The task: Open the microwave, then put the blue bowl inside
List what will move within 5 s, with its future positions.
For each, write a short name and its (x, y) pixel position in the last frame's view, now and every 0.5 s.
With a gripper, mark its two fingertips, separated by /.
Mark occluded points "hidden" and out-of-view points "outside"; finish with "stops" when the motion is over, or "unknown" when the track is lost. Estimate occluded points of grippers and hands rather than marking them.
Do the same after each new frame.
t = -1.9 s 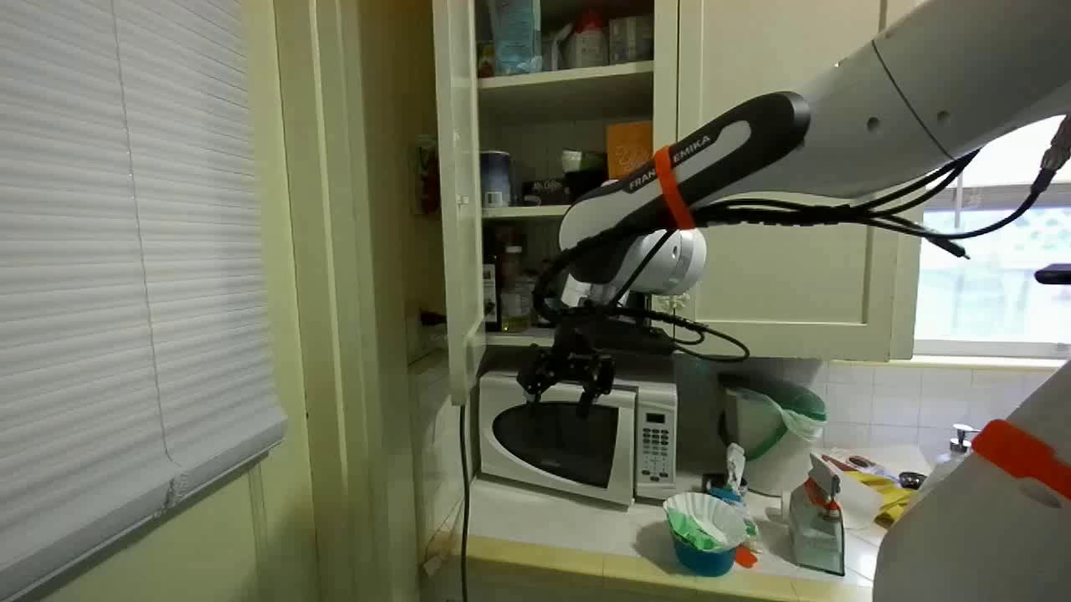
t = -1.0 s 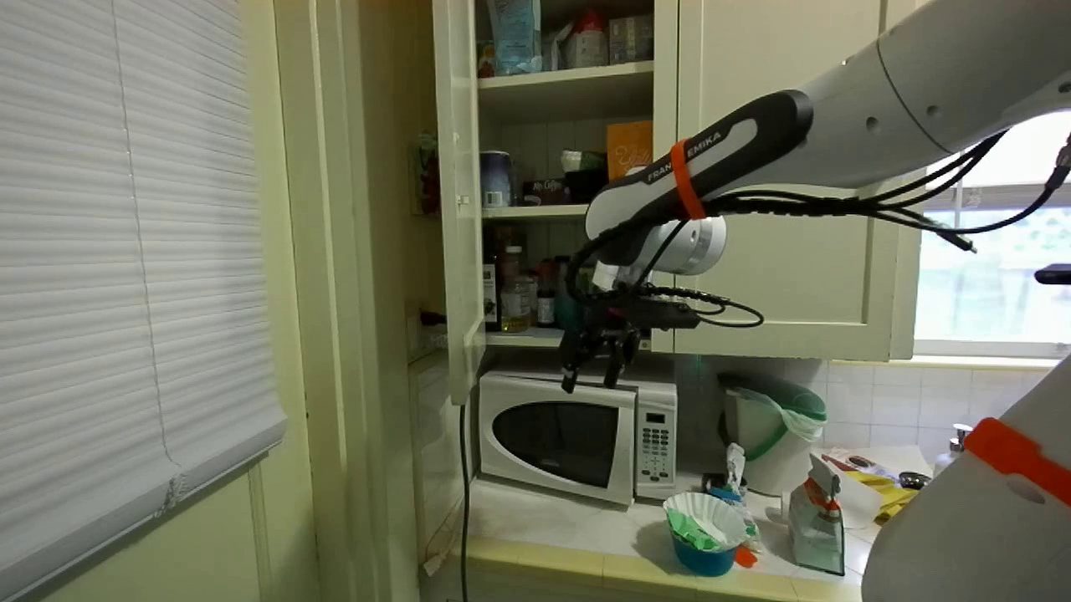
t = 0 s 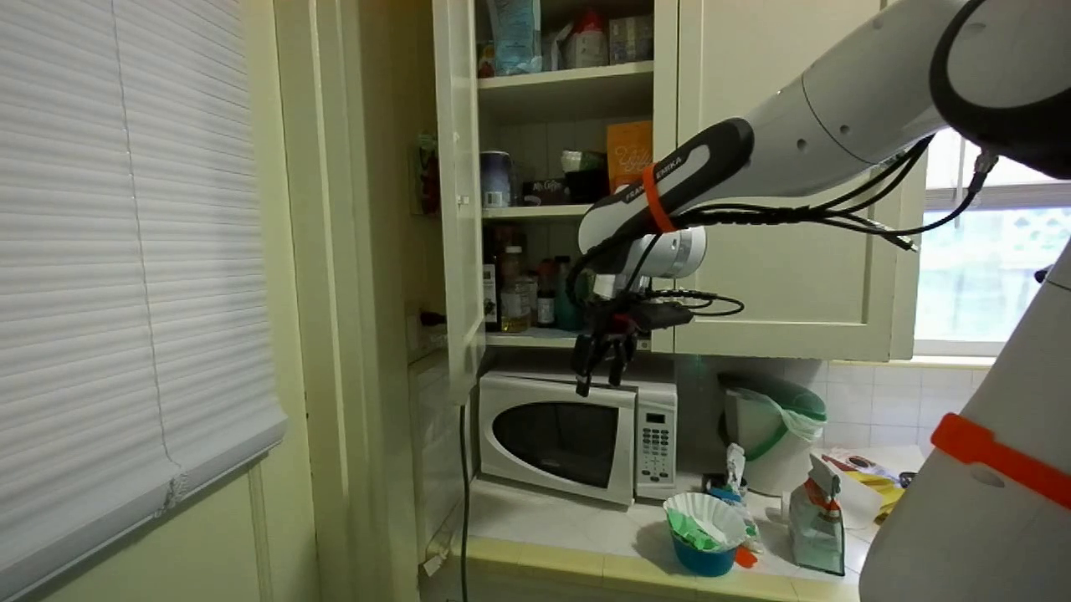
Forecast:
gripper: (614, 385)/(585, 396) (623, 379)/(599, 396) (632, 377)/(614, 399) (642, 378)/(627, 403) (643, 382)/(630, 406) (635, 379)/(630, 389) (637, 387)/(636, 387) (634, 385)/(633, 385) (630, 389)/(630, 390) (614, 399)/(614, 399) (597, 405)/(597, 405)

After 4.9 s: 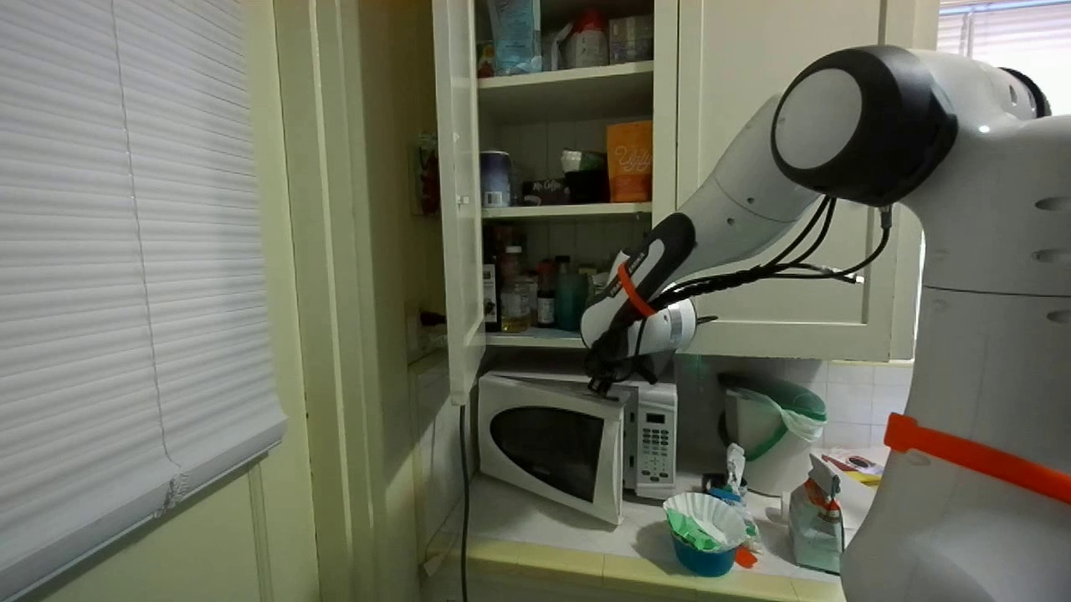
white microwave door: (549, 447) (545, 450) (540, 454) (532, 459) (525, 462) (519, 464) (514, 466) (509, 467) stops
gripper: (599, 403)/(599, 403) (599, 411)/(599, 411) (592, 415)/(592, 415) (574, 419)/(573, 419) (561, 425)/(560, 425) (545, 421)/(545, 421) (538, 421)/(537, 421) (533, 426)/(532, 426) (529, 427)/(528, 427) (523, 427)/(523, 427) (539, 409)/(539, 409)

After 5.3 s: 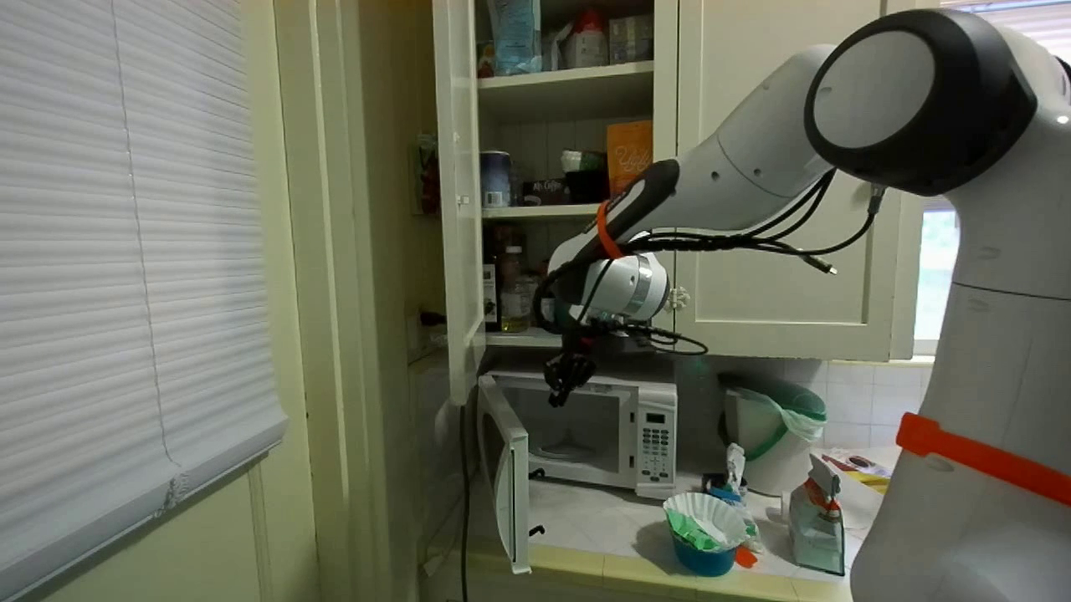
gripper: (559, 405)/(554, 406) (613, 424)/(584, 430) (623, 420)/(579, 425) (634, 438)/(589, 442) (657, 483)/(608, 479) (686, 503)/(636, 500) (698, 514)/(655, 525) (695, 512)/(661, 532) (701, 520)/(670, 543) (701, 525)/(671, 550) (695, 540)/(678, 555)

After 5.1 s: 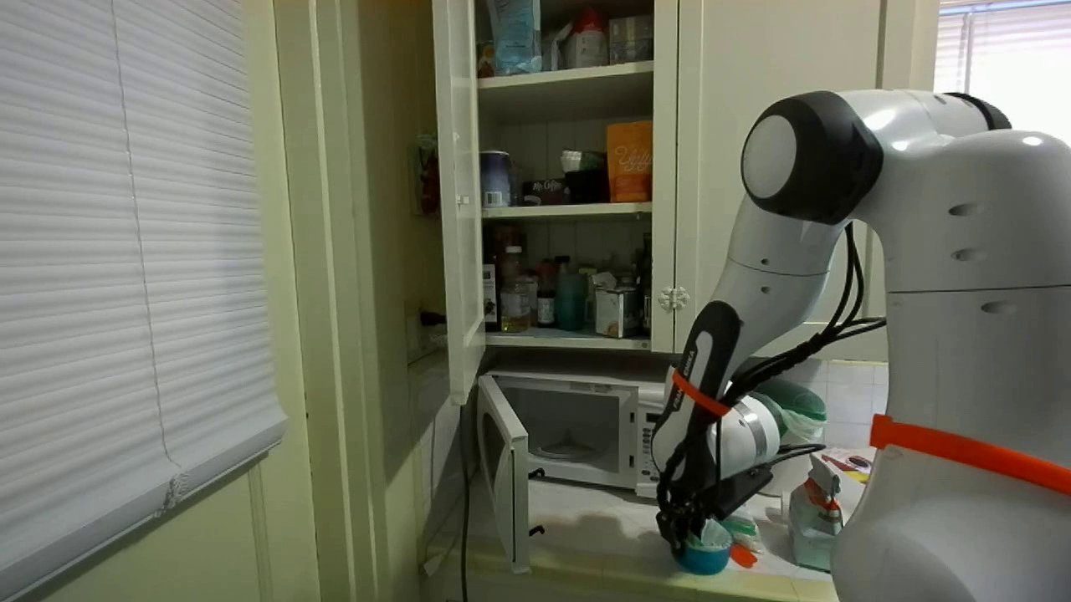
blue bowl with paper liner: (701, 543) (701, 540) (673, 511) (641, 480) (601, 457) (580, 450) (573, 451) (565, 453) stops
gripper: (694, 542)/(679, 555) (688, 543)/(679, 550) (668, 520)/(661, 529) (631, 485)/(626, 494) (595, 461)/(591, 470) (577, 455)/(574, 464) (568, 459)/(565, 468) (562, 459)/(559, 467) (557, 458)/(552, 466) (555, 454)/(550, 462) (553, 449)/(547, 457)

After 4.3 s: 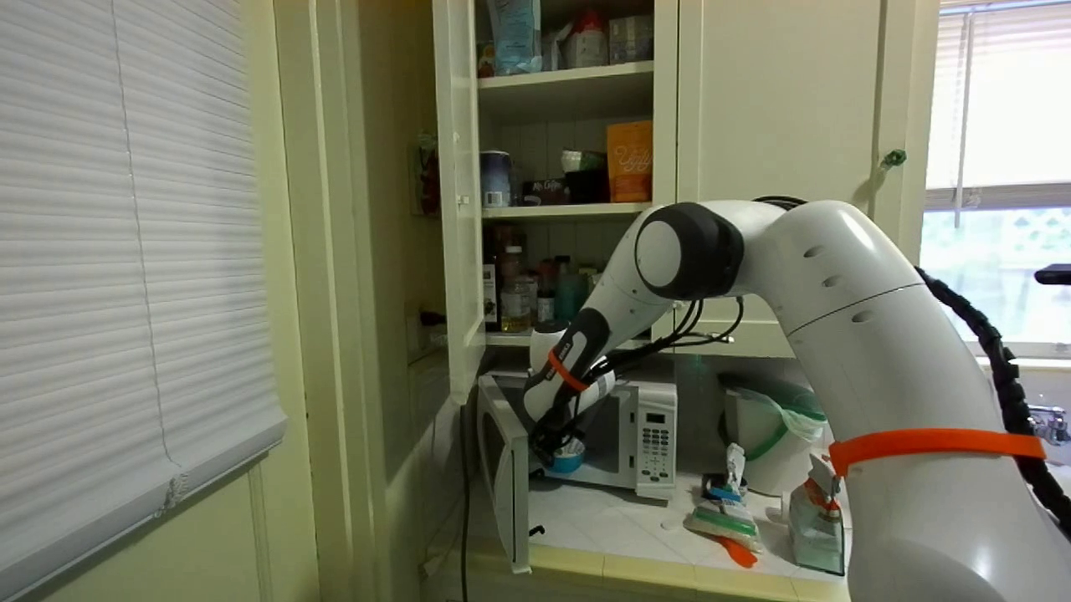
gripper: (556, 457)/(551, 464) (554, 451)/(548, 458) (555, 444)/(543, 458) (560, 439)/(541, 461) (558, 449)/(549, 458) (561, 443)/(546, 455) (563, 443)/(547, 455) (560, 445)/(552, 451) (569, 439)/(544, 453) (571, 441)/(539, 453) (565, 442)/(532, 449)

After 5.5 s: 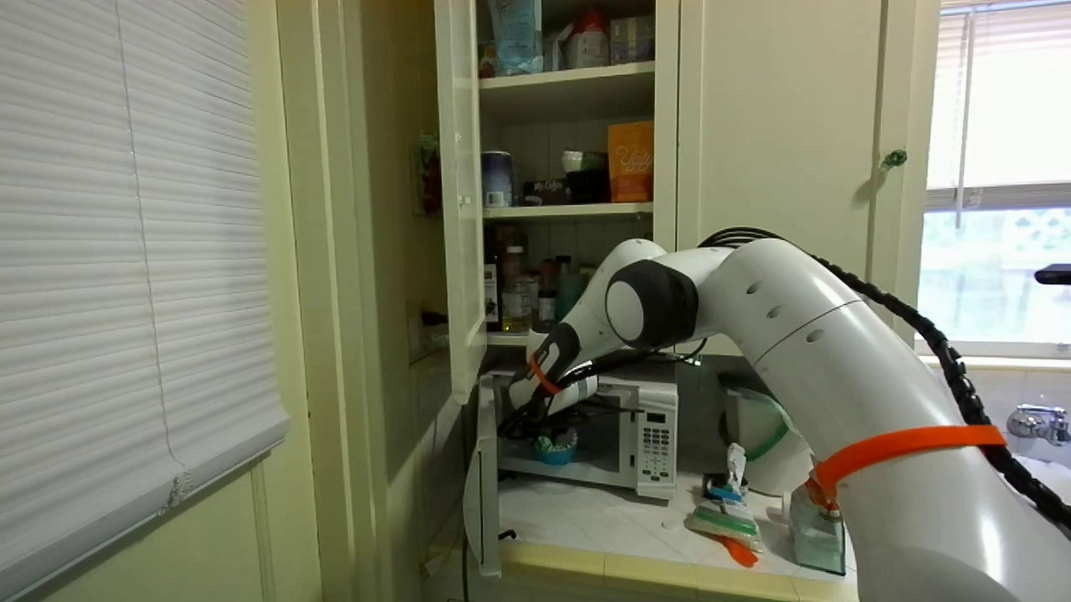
gripper: (554, 444)/(537, 446) (550, 439)/(543, 440) (556, 435)/(542, 437) (565, 429)/(533, 432) (570, 425)/(537, 426) (560, 412)/(547, 413) (549, 419)/(549, 419) (550, 424)/(550, 424) (560, 430)/(559, 429) (572, 443)/(549, 442) (596, 462)/(553, 459)

